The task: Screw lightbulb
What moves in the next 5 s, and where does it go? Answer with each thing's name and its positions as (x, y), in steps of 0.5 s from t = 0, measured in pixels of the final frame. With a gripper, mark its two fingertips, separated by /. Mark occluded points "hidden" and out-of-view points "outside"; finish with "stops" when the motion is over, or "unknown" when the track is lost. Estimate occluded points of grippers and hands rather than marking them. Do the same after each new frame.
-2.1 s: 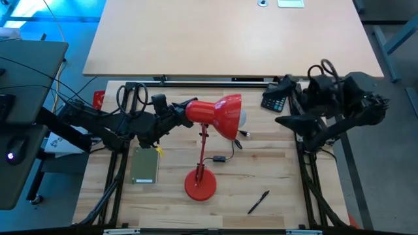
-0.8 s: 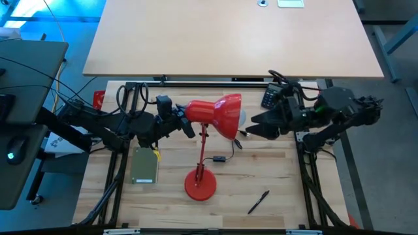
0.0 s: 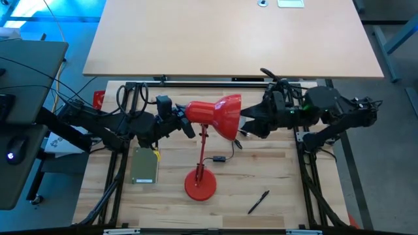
robot's right gripper: (238, 113)/(235, 125) (236, 108)/(232, 122) (234, 108)/(229, 122) (233, 112)/(229, 120) (233, 118)/(229, 118) (232, 128)/(229, 112) (230, 123)/(232, 108) (230, 117)/(233, 113) (231, 121)/(235, 117) (230, 123)/(235, 119) (230, 122)/(236, 110)

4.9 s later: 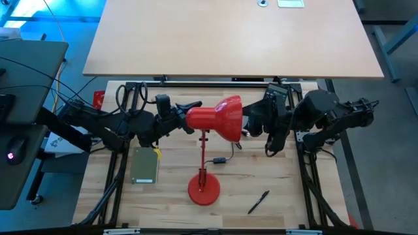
robot's left gripper: (201, 102)/(201, 102) (201, 103)/(201, 103) (199, 101)/(199, 101) (193, 95)/(193, 95) (180, 86)/(180, 86) (179, 88)/(179, 88) (180, 88)/(180, 88) (181, 89)/(181, 89) stops
robot's right gripper: (230, 121)/(237, 111) (233, 128)/(238, 116) (245, 124)/(251, 106) (250, 135)/(247, 108) (253, 125)/(250, 122) (251, 113)/(248, 125) (245, 110)/(240, 126) (243, 112)/(238, 127) (240, 115)/(235, 128) (239, 116)/(235, 126) (236, 119)/(233, 128)

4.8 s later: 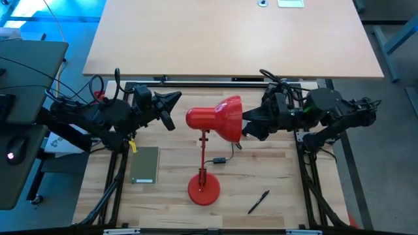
robot's left gripper: (181, 92)/(181, 92) (181, 92)/(181, 92) (181, 92)/(181, 92) (183, 95)/(183, 95) (187, 98)/(187, 98) (187, 98)/(187, 98) (179, 97)/(179, 97) (167, 104)/(167, 104) (169, 117)/(169, 117) stops
robot's right gripper: (238, 116)/(235, 126) (236, 120)/(233, 127) (238, 130)/(233, 128) (238, 138)/(233, 125) (236, 132)/(234, 116) (246, 125)/(245, 109) (275, 129)/(270, 112) (273, 141)/(267, 118) (263, 136)/(262, 112) (250, 137)/(251, 123) (264, 133)/(267, 109)

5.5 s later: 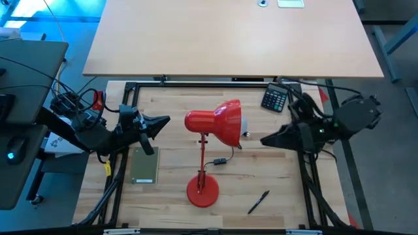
robot's left gripper: (170, 118)/(170, 118) (171, 118)/(171, 118) (173, 121)/(173, 121) (173, 121)/(173, 121) (173, 121)/(173, 121) (182, 121)/(182, 121) (188, 125)/(188, 125) stops
robot's right gripper: (262, 143)/(260, 141) (243, 130)/(244, 138) (240, 121)/(240, 128) (254, 143)/(254, 131) (244, 120)/(246, 102) (239, 125)/(240, 110) (247, 122)/(248, 104) (256, 119)/(256, 116) (244, 122)/(245, 129) (238, 116)/(240, 123) (234, 113)/(235, 119)

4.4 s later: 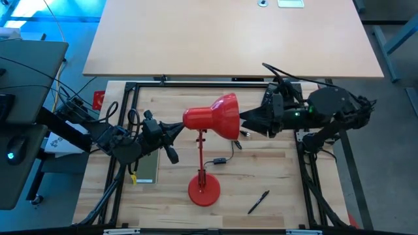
robot's right gripper: (239, 116)/(240, 123) (234, 113)/(235, 120) (234, 114)/(235, 120) (234, 119)/(235, 122) (223, 124)/(225, 128) (227, 116)/(228, 119) (227, 117)/(228, 119) (227, 123)/(228, 119) (228, 129)/(228, 112) stops

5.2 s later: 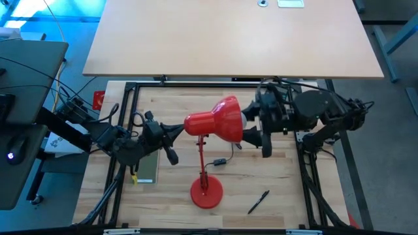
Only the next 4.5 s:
red desk lamp: (213, 146) (210, 144) (210, 139) (211, 134) stops
robot's right gripper: (229, 132)/(229, 118) (228, 119)/(228, 128) (229, 112)/(230, 122) (229, 114)/(230, 122) (228, 117)/(229, 126) (229, 120)/(232, 129) (239, 116)/(240, 123) (252, 131)/(252, 123) (262, 123)/(262, 94) (291, 95)/(297, 63)

